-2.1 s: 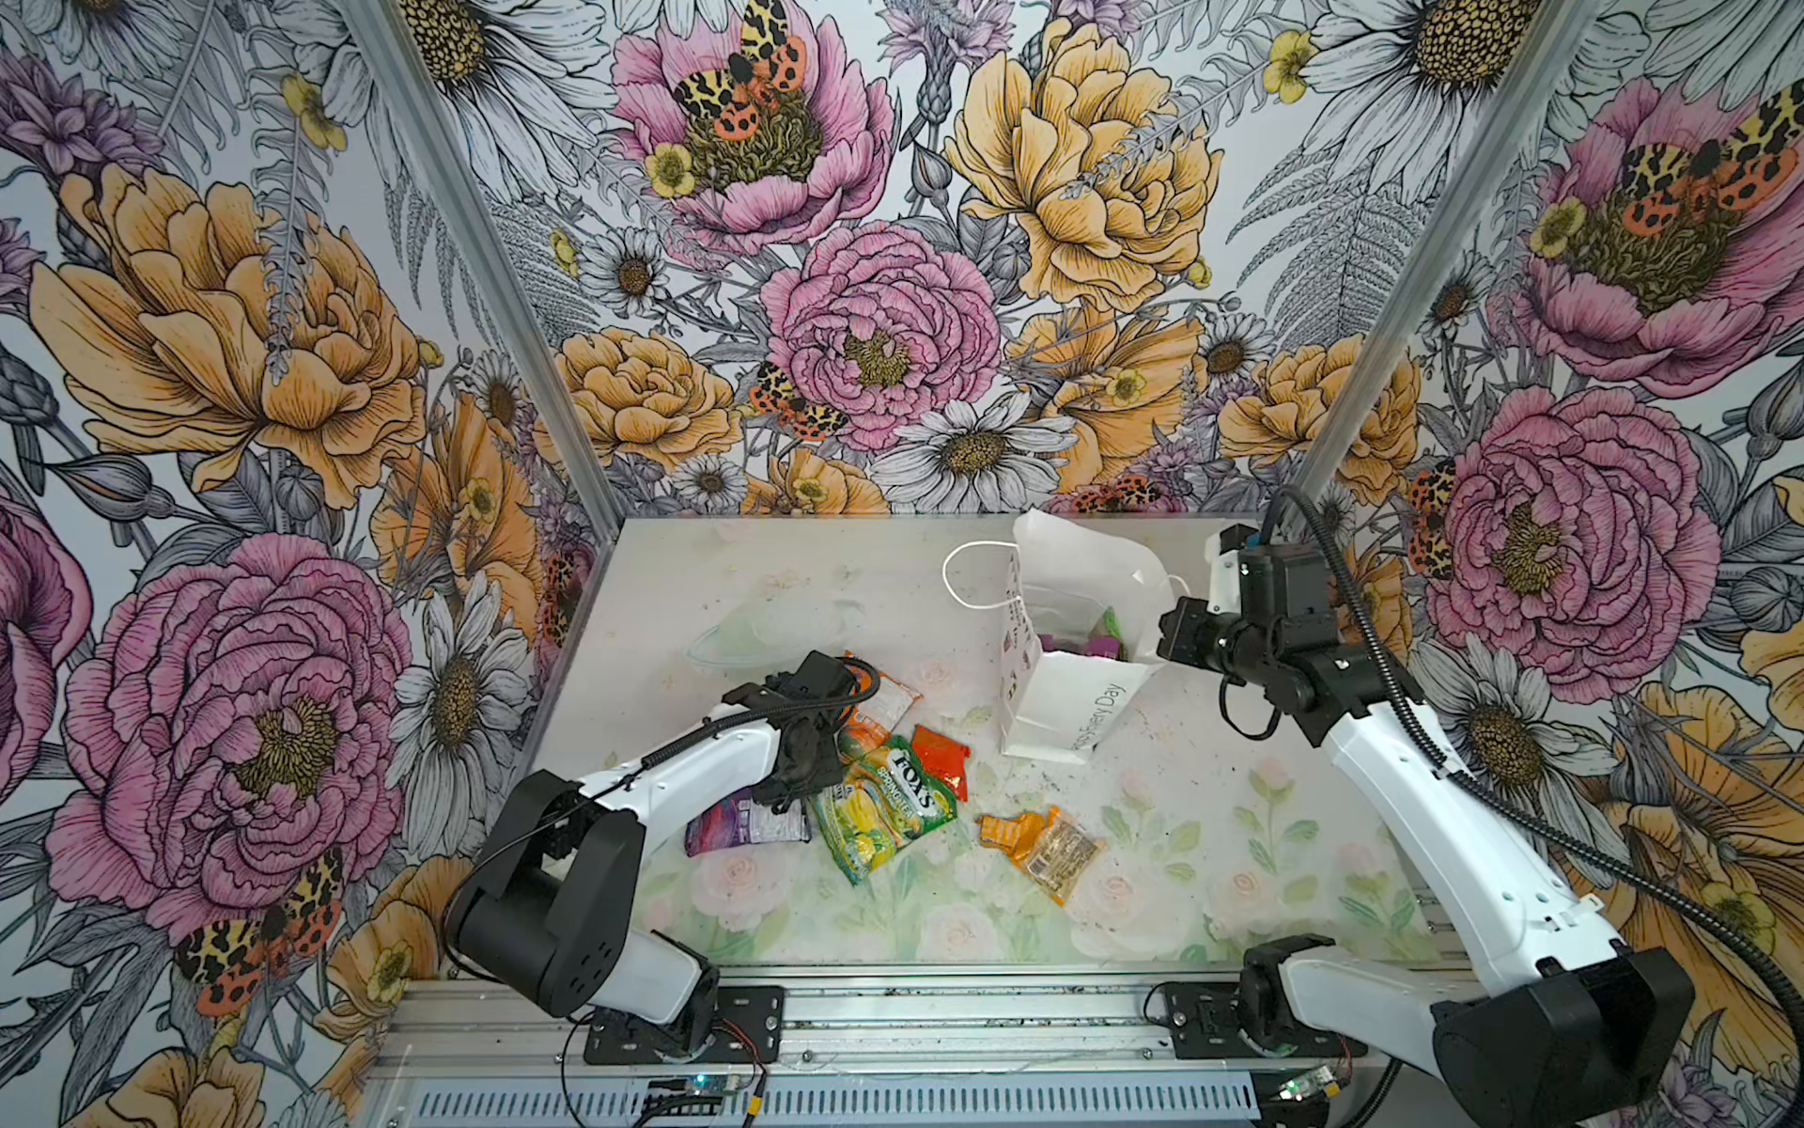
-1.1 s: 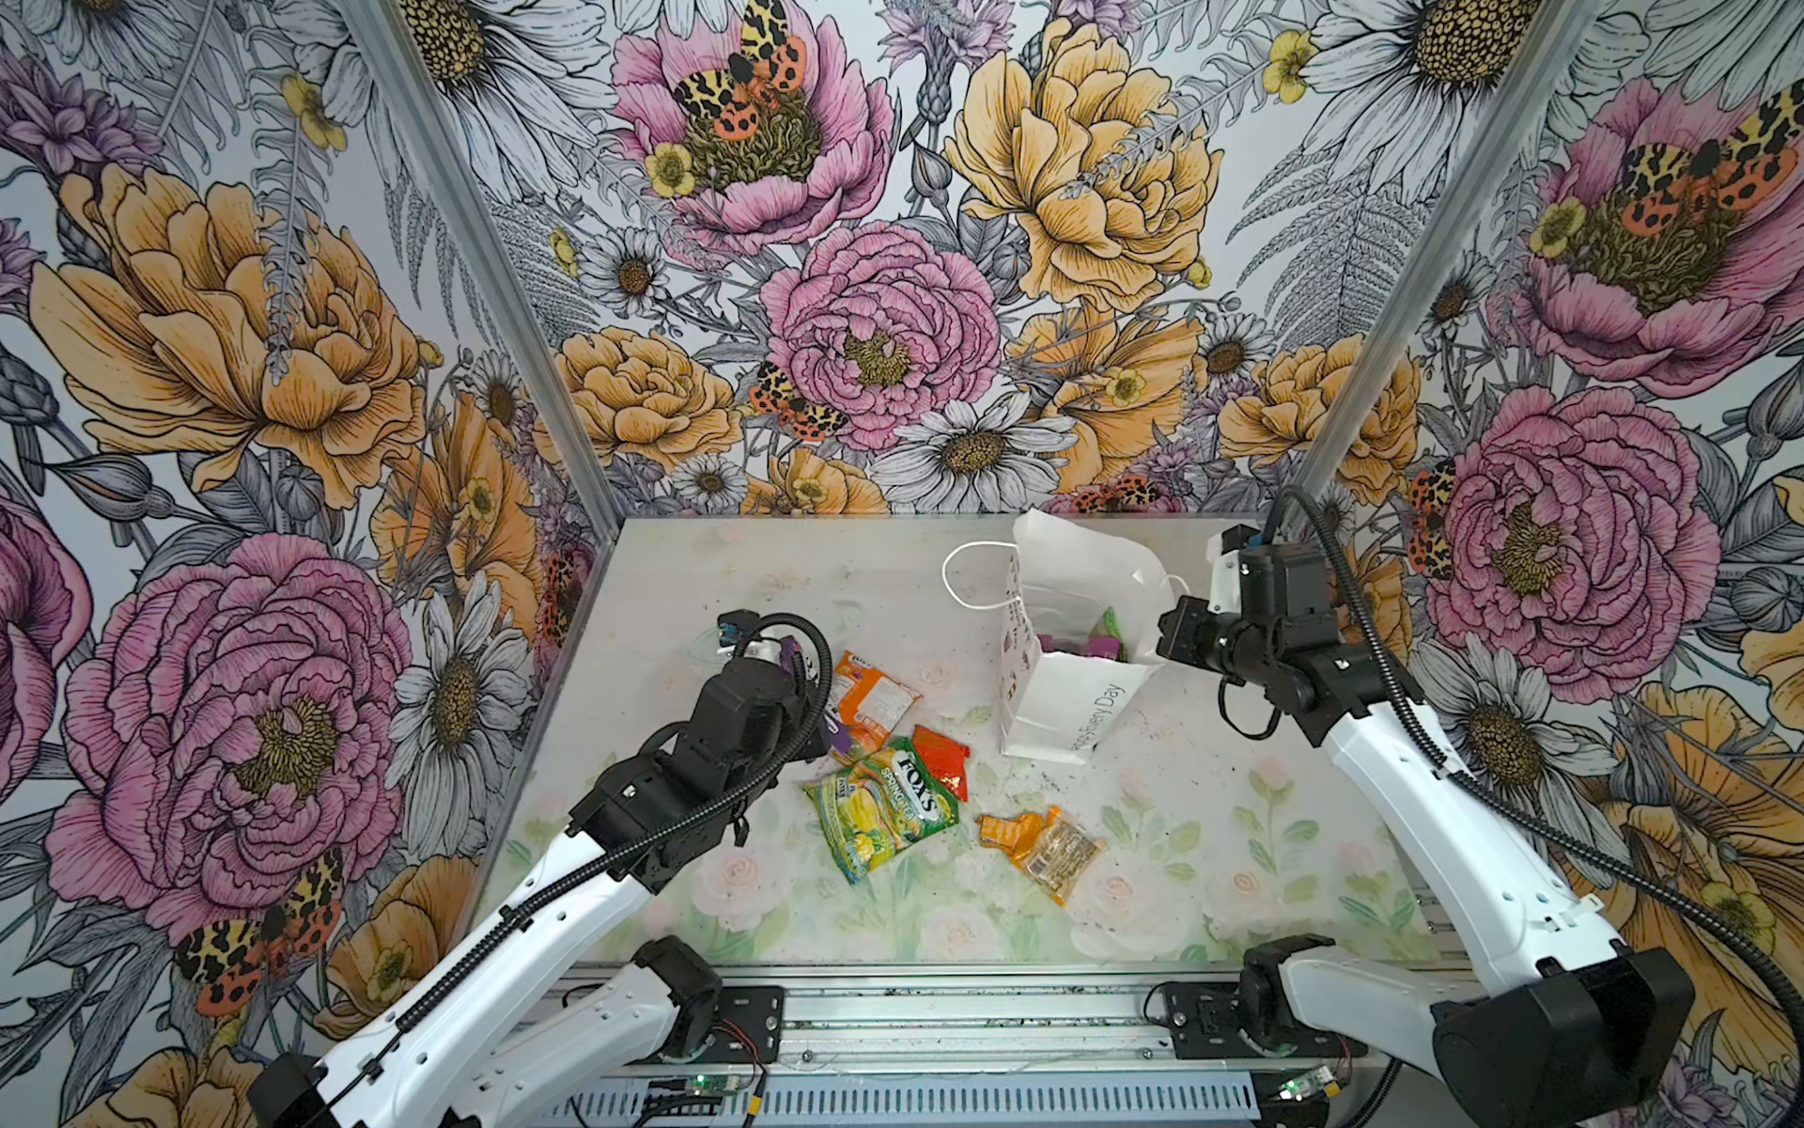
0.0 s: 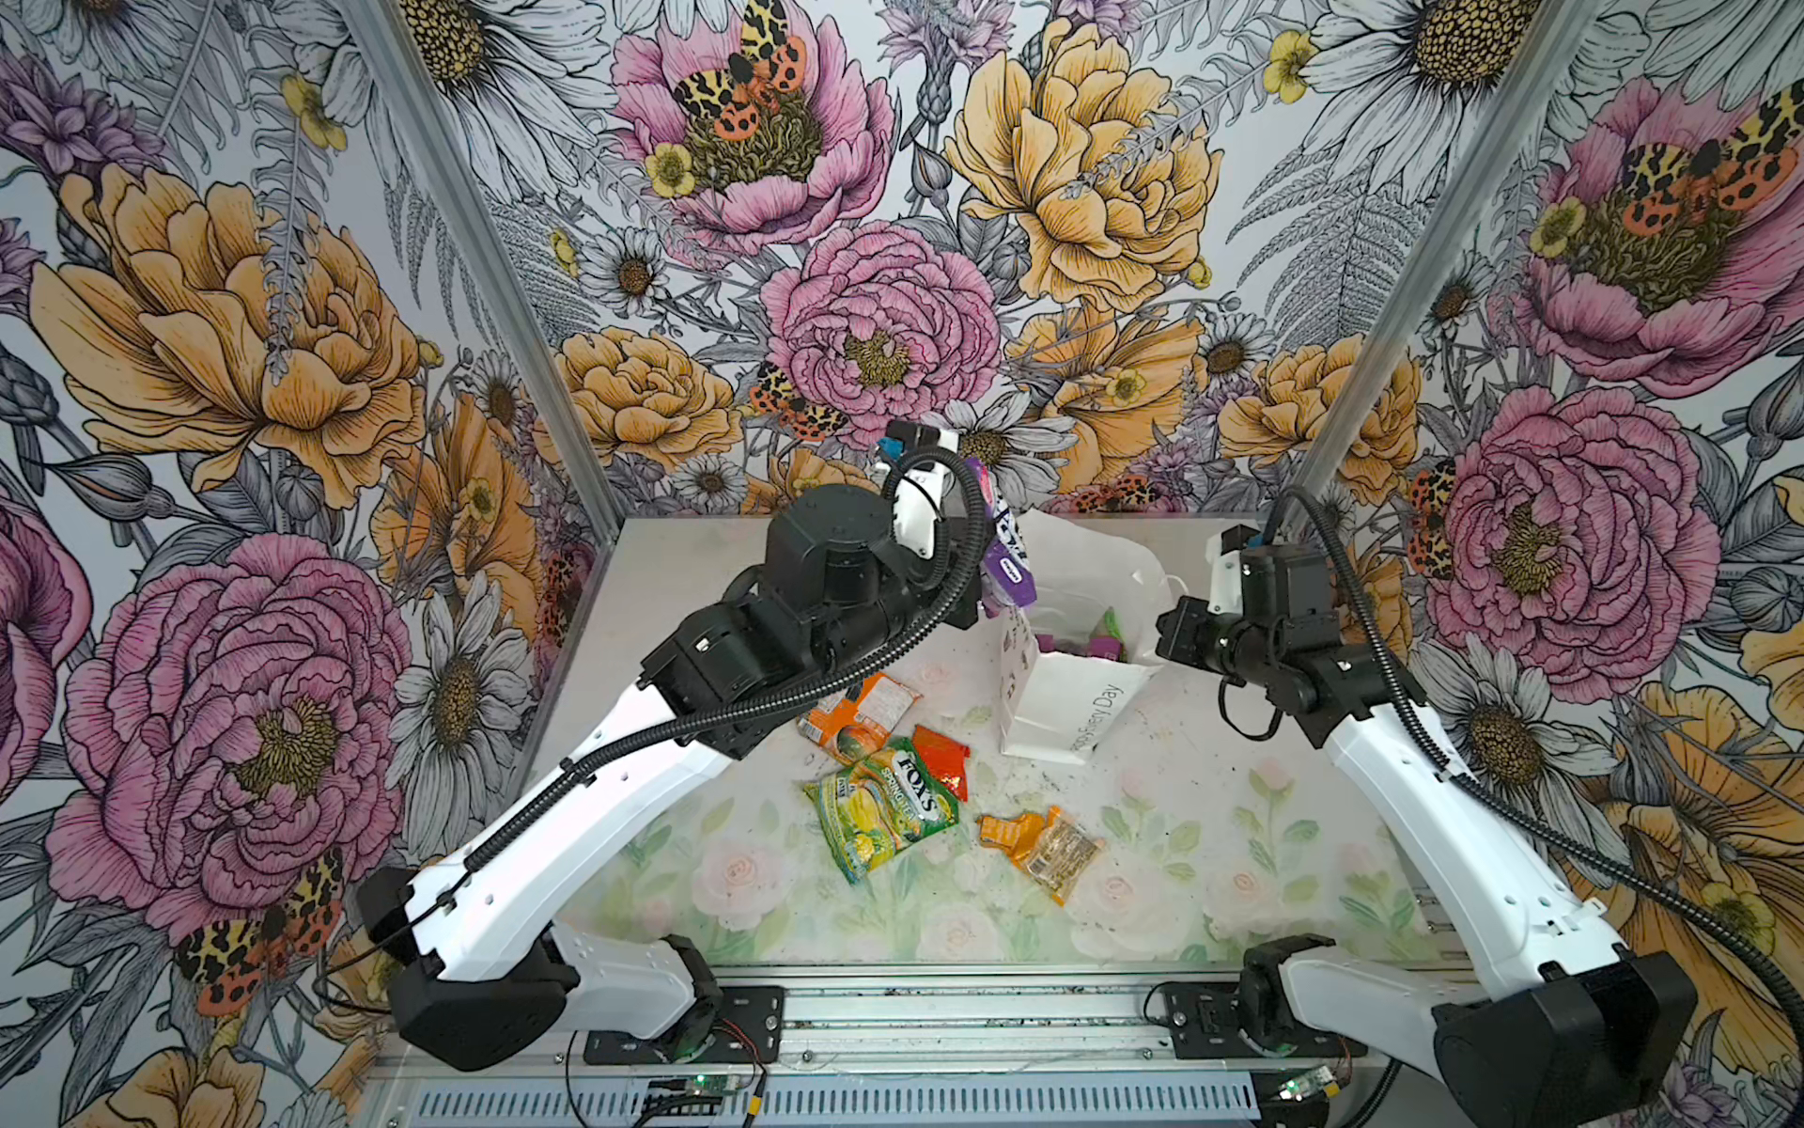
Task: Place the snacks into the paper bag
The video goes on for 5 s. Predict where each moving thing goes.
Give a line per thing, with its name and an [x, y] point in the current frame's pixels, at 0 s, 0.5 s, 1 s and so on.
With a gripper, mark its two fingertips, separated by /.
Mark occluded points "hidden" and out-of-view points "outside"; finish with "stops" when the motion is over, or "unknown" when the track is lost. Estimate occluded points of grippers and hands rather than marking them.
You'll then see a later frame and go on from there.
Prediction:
purple snack packet: [995, 544] [1094, 536] [1111, 558] [1071, 595] [1063, 612] stops
robot's left gripper: [994, 527]/[996, 527] [1095, 513]/[1097, 514] [1112, 538]/[1114, 539] [1072, 562]/[1074, 563] [1063, 564]/[1065, 564] [1047, 578]/[1049, 578] [1041, 571]/[1059, 572] [1037, 564]/[1060, 567] [918, 570]/[959, 574] [800, 714]/[858, 697] [879, 791]/[951, 790]

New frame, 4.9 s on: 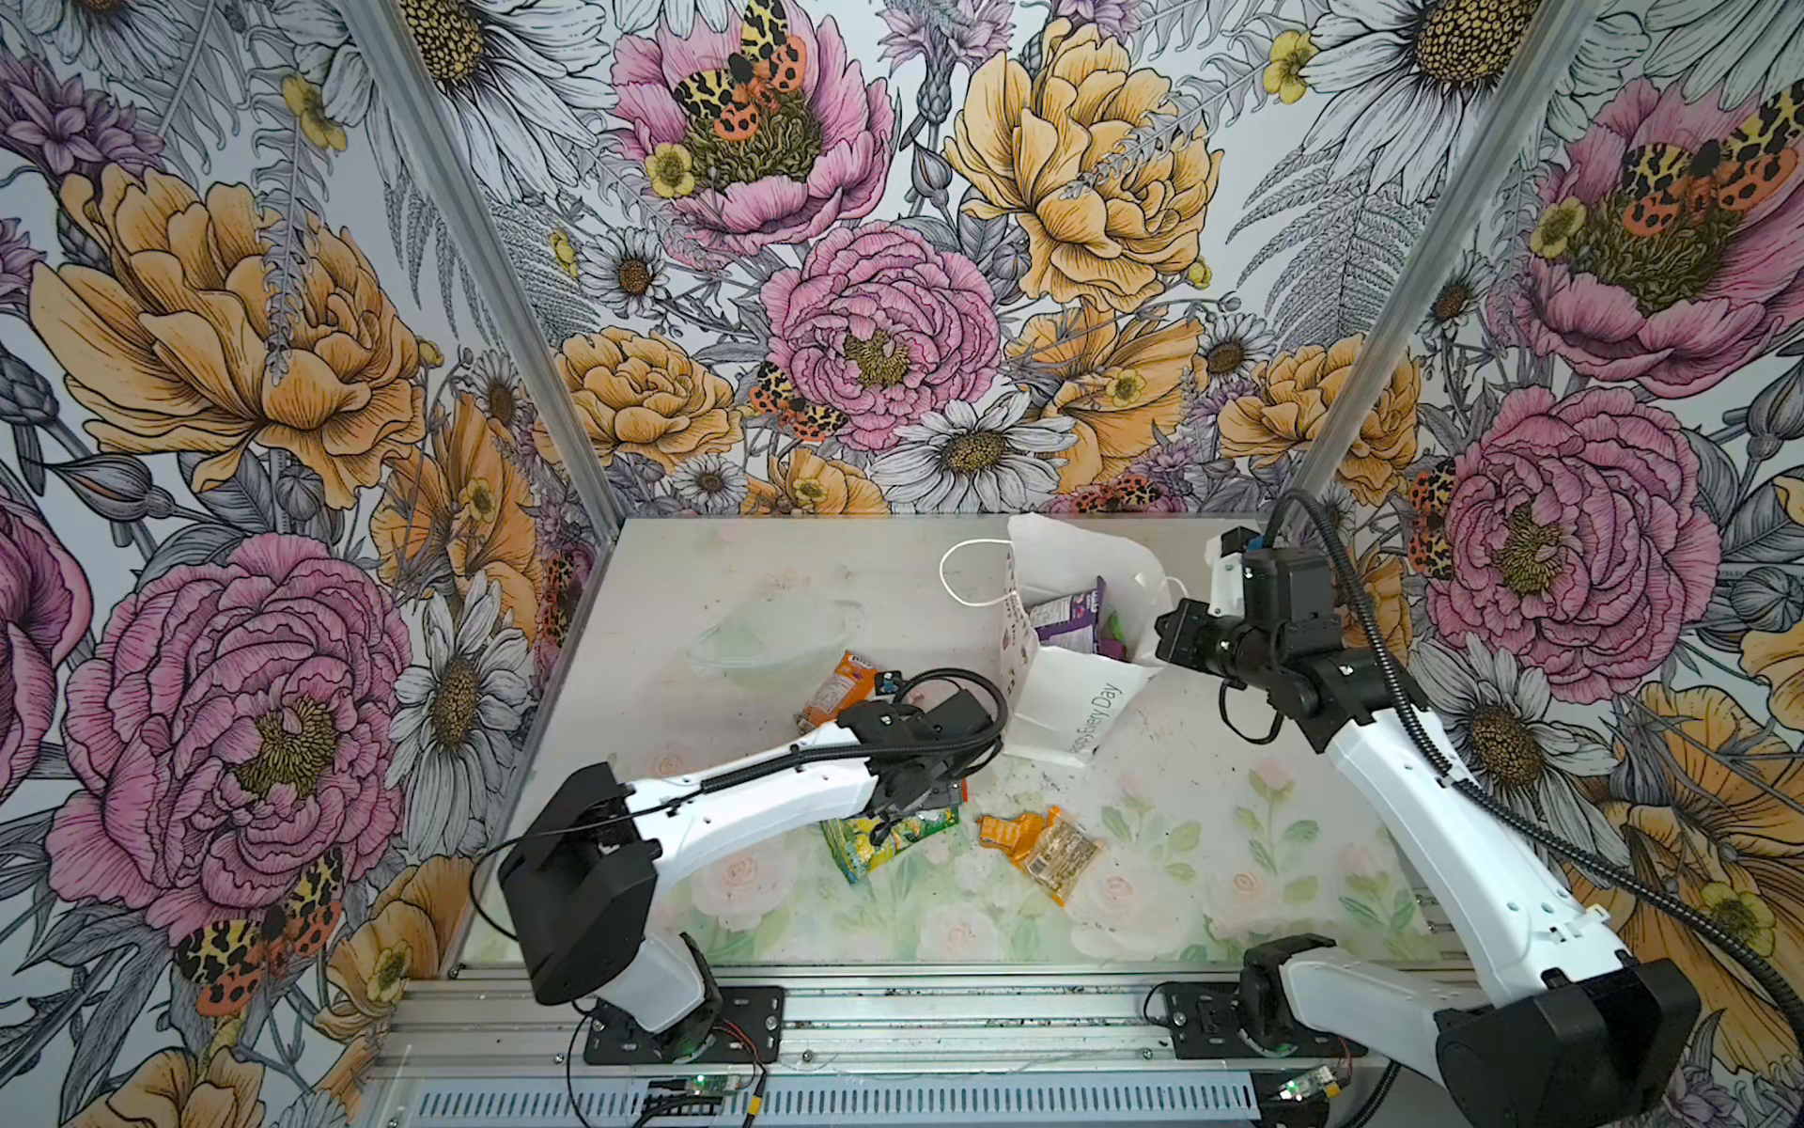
green and yellow snack packet: [879, 807] [879, 807] [869, 808] [820, 815] [808, 816] [797, 818] [798, 818] [802, 816] [817, 810] hidden hidden
robot's left gripper: [861, 787]/[933, 779] [891, 802]/[962, 817] [869, 813]/[940, 829] [782, 826]/[860, 821] [810, 774]/[884, 754] [828, 792]/[890, 779] [828, 808]/[851, 805] [833, 807]/[841, 807] [861, 795]/[867, 794] [849, 783]/[855, 782] [846, 734]/[850, 731]

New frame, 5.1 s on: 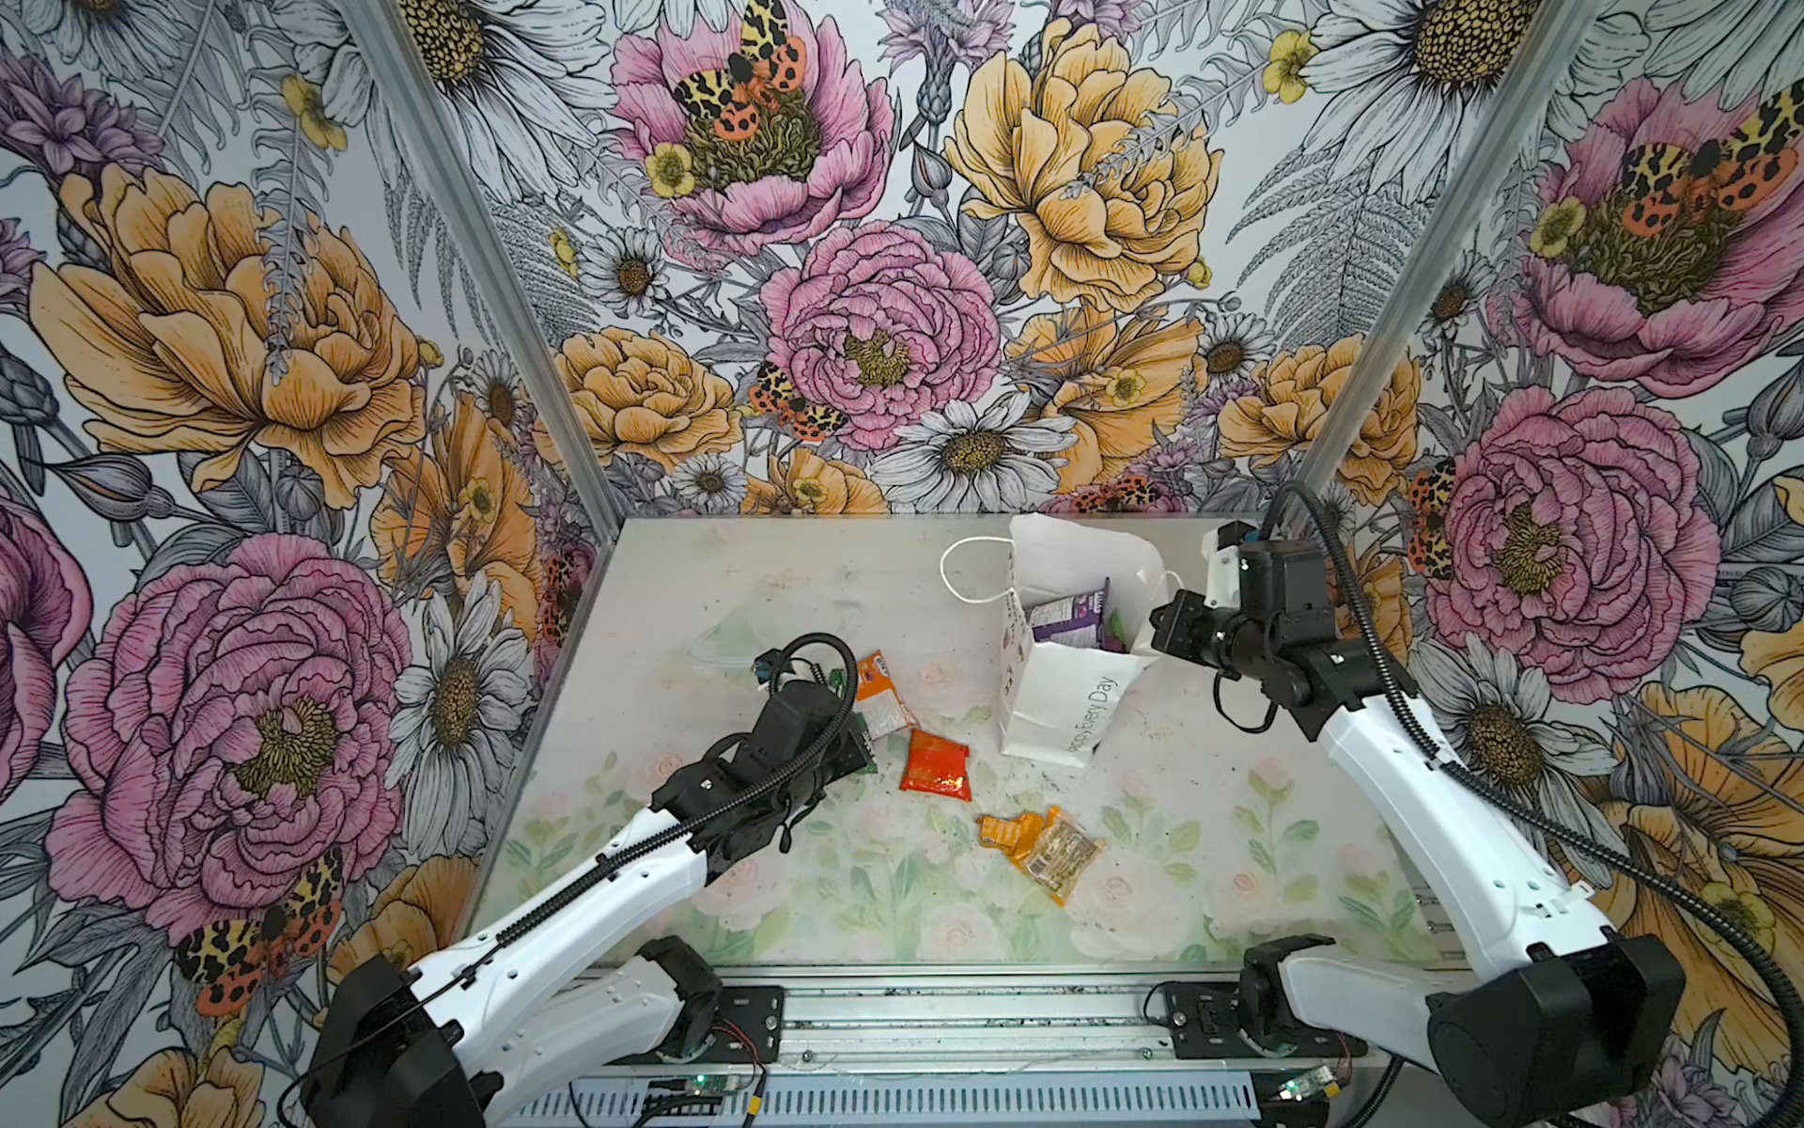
green and yellow snack packet: hidden hidden [888, 533] [1018, 508] [1105, 527] [1120, 563] [1129, 584] [1125, 584] [1122, 584] [1124, 598] [1126, 605]
robot's left gripper: [851, 728]/[856, 725] [873, 687]/[878, 686] [895, 536]/[901, 535] [1023, 513]/[1028, 513] [1106, 530]/[1111, 531] [1118, 556]/[1124, 556] [1128, 577]/[1133, 577] [1125, 571]/[1130, 572] [1123, 585]/[1129, 585] [1133, 593]/[1138, 592] [1126, 595]/[1143, 594]

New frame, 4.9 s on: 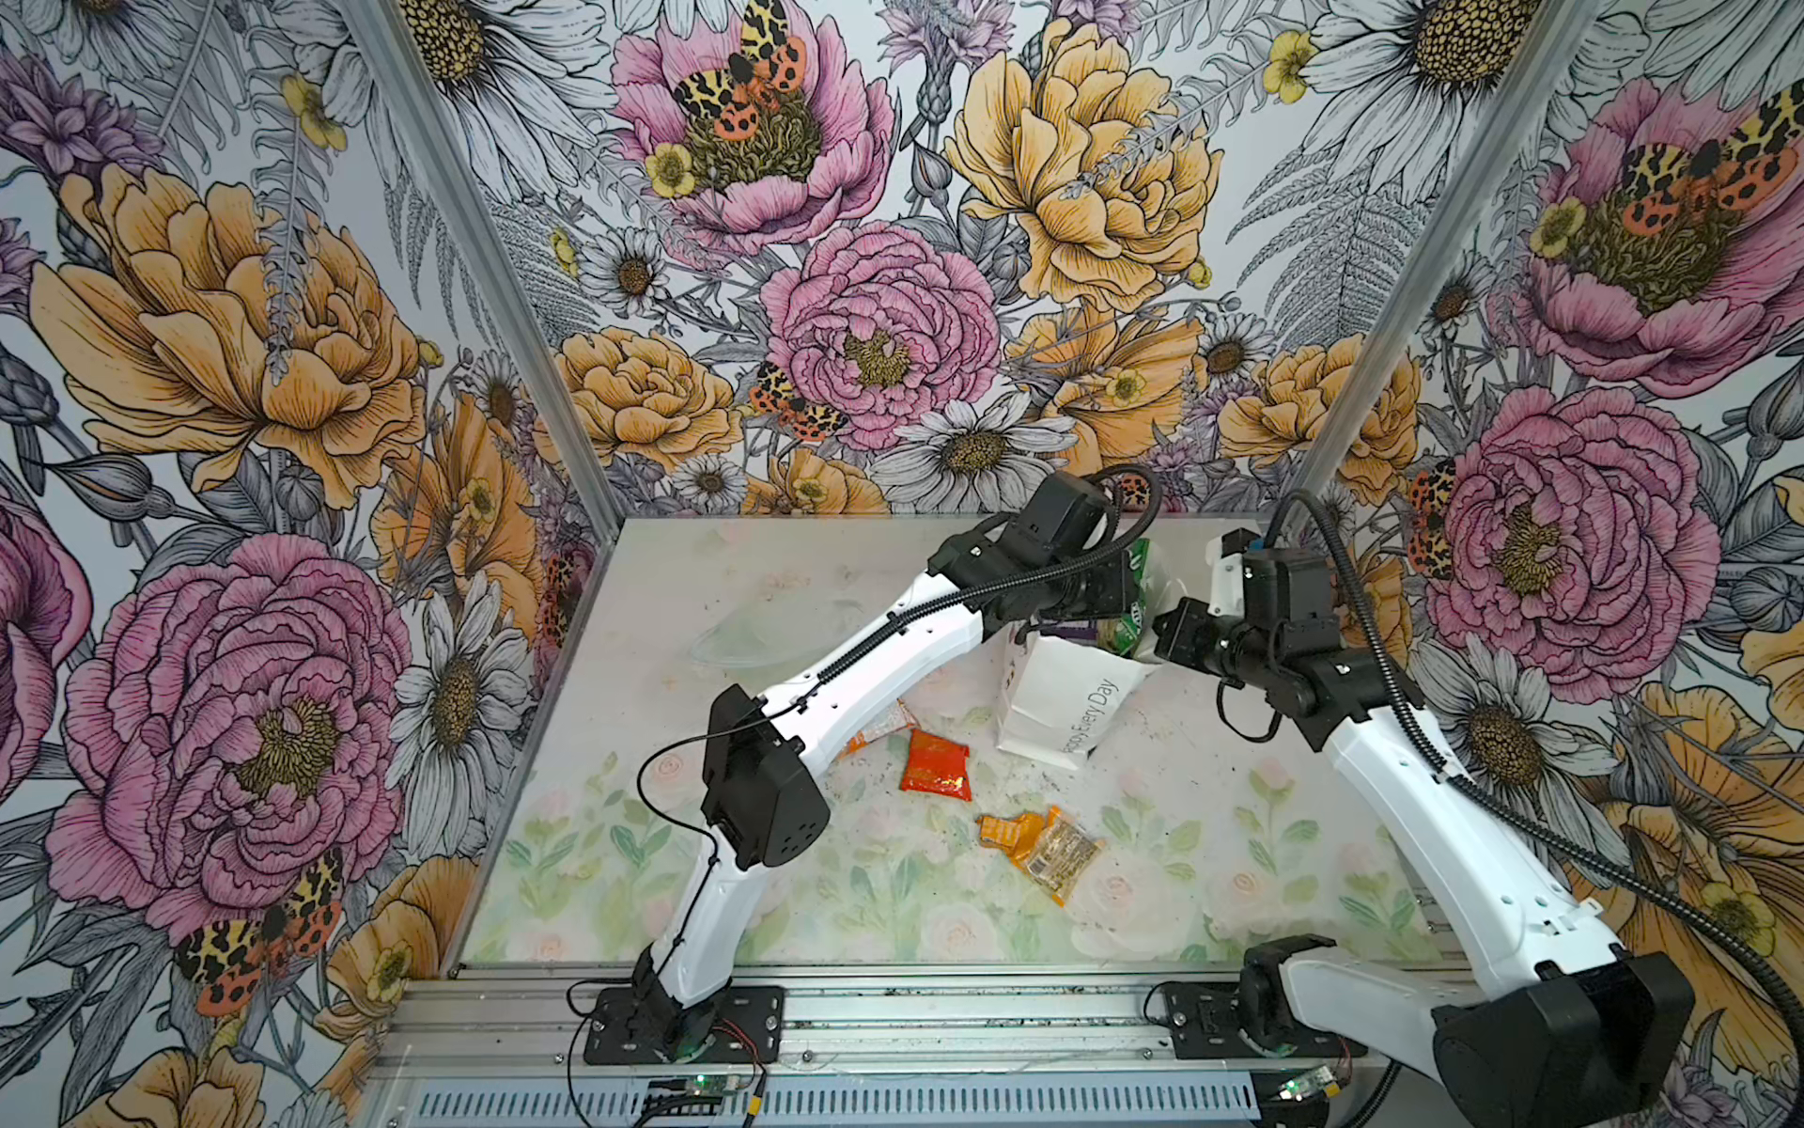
green and yellow snack packet: [1125, 603] [1133, 609] [1133, 609] [1121, 604] [1054, 619] stops
robot's left gripper: [1129, 595]/[1139, 594] [1117, 591]/[1147, 589] [1003, 548]/[1059, 545] [1009, 590]/[1042, 588] [1009, 590]/[1011, 590] [1018, 593]/[1020, 593] [1013, 593]/[1039, 592] [943, 553]/[1017, 552] [799, 593]/[873, 575] [797, 671]/[861, 646] [840, 683]/[901, 665]
robot's right gripper: [1156, 623]/[1158, 624] [1157, 623]/[1158, 624] [1156, 623]/[1158, 624] [1149, 622]/[1150, 623] [1104, 610]/[1105, 610] [1167, 603]/[1169, 603] [1158, 618]/[1160, 619] stops

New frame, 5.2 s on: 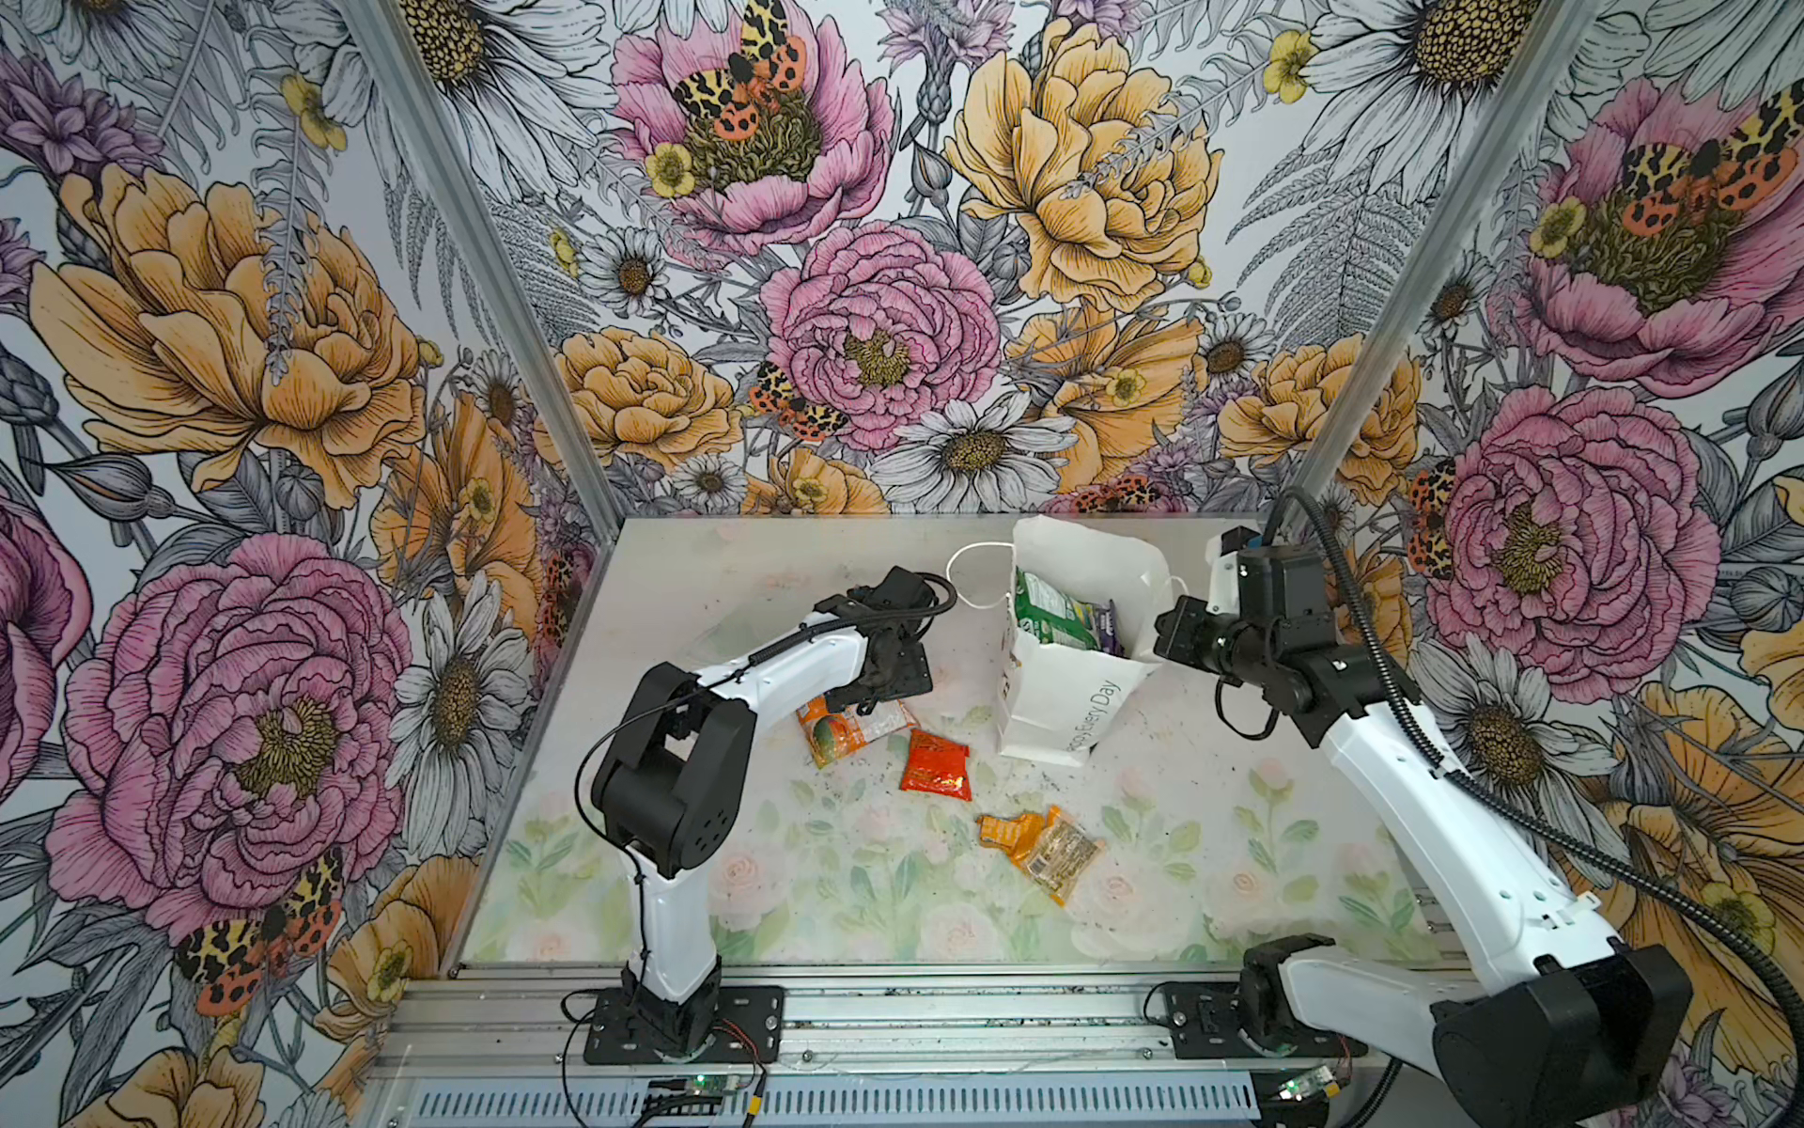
orange and white snack packet: [851, 713] [835, 728] [818, 742] [814, 748] [817, 750] [814, 755] [818, 763] [842, 738] [860, 679] [879, 626] [956, 552]
robot's left gripper: [847, 697]/[909, 683] [805, 742]/[868, 733] [818, 710]/[879, 711] [837, 729]/[877, 734] [843, 740]/[856, 742] [846, 743]/[847, 743] [847, 744]/[849, 744] [880, 737]/[882, 737] [872, 691]/[873, 691] [873, 638]/[875, 638] [927, 538]/[928, 538]

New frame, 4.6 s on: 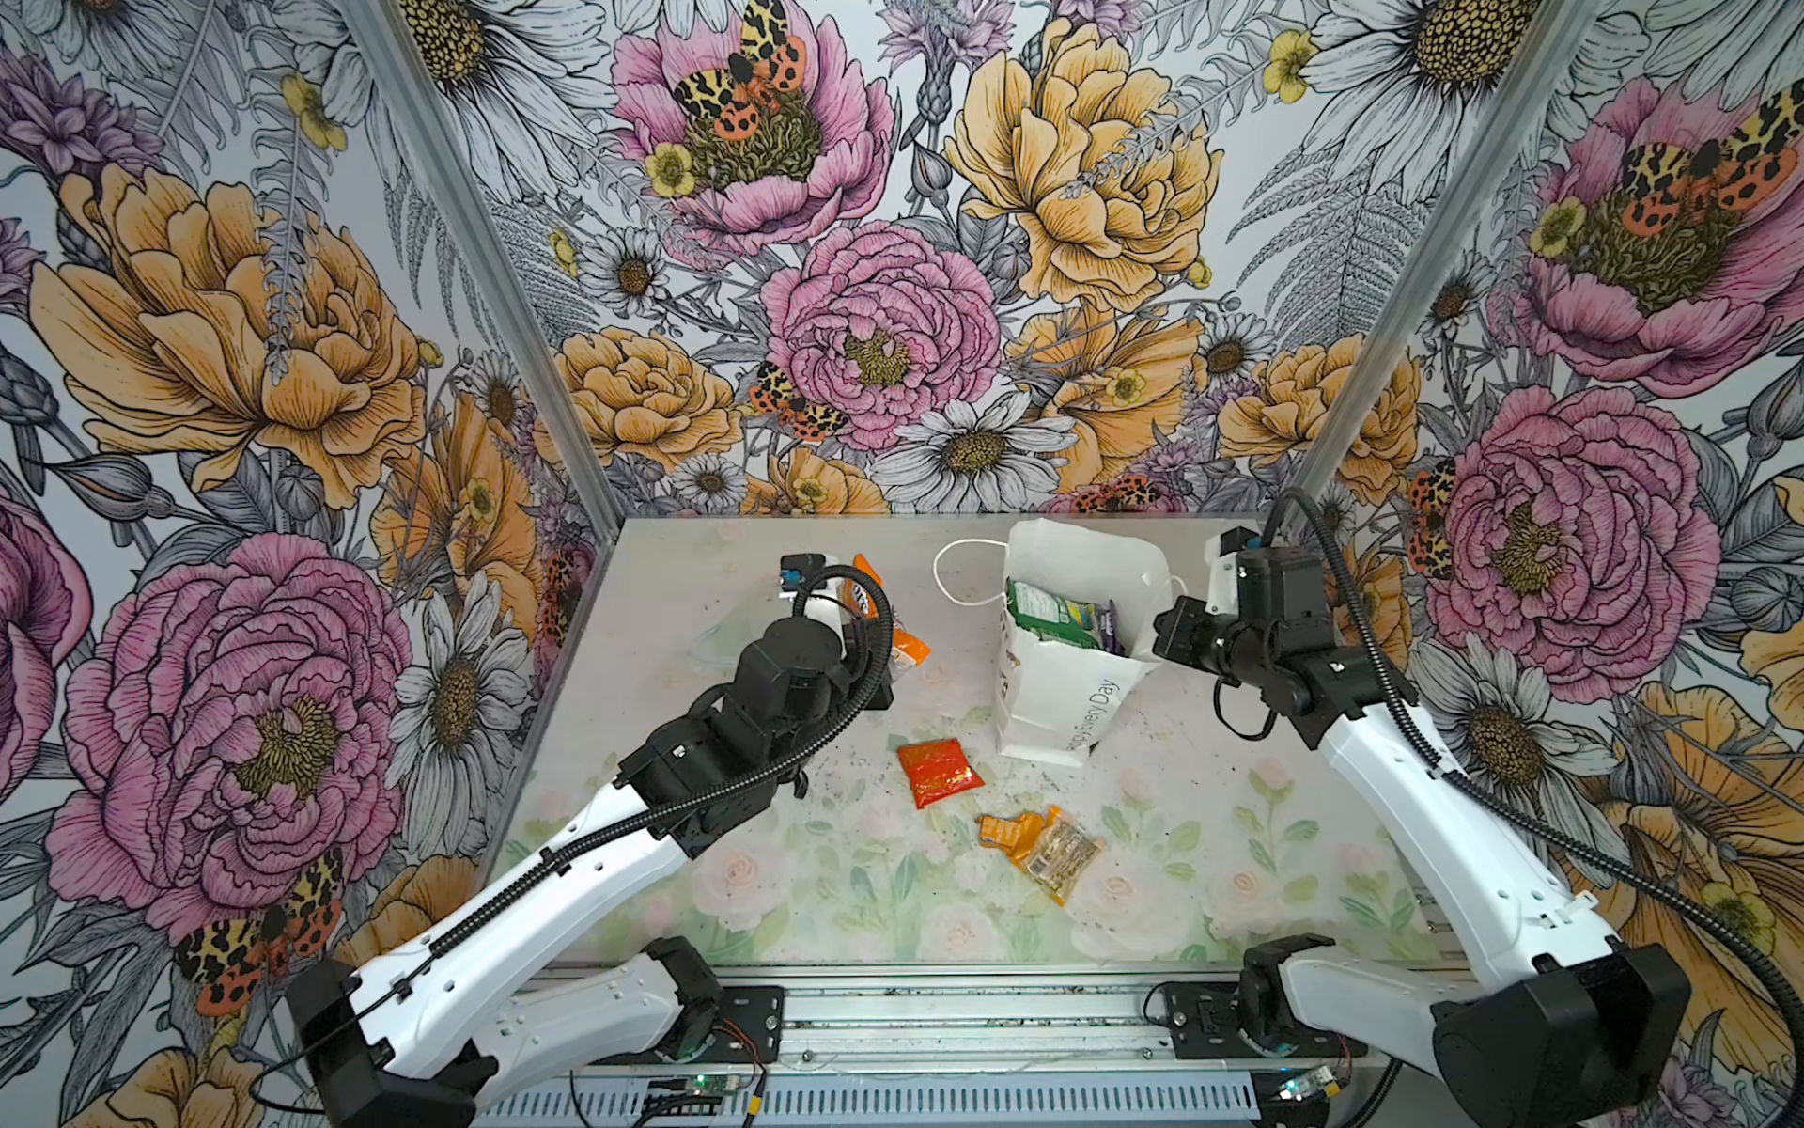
orange and white snack packet: [882, 612] [967, 543] [1052, 502] [1118, 523] [1129, 547] [1117, 566] [1102, 598] [1123, 603] [1125, 603] [1125, 601] [1098, 568]
robot's left gripper: [875, 624]/[876, 624] [940, 529]/[942, 529] [1055, 502]/[1057, 503] [1113, 518]/[1115, 518] [1118, 550]/[1120, 550] [1110, 550]/[1112, 550] [1095, 577]/[1097, 578] [1025, 556]/[1075, 561] [951, 544]/[1011, 541] [995, 588]/[1024, 587] [993, 566]/[995, 566]
robot's right gripper: [1158, 622]/[1159, 622] [1158, 622]/[1159, 622] [1158, 622]/[1160, 622] [1158, 622]/[1160, 622] [1158, 622]/[1160, 623] [1160, 624]/[1162, 625] [1160, 624]/[1162, 625] [1161, 624]/[1162, 625] [1161, 625]/[1163, 625] [1159, 625]/[1161, 625] [1135, 584]/[1137, 584]

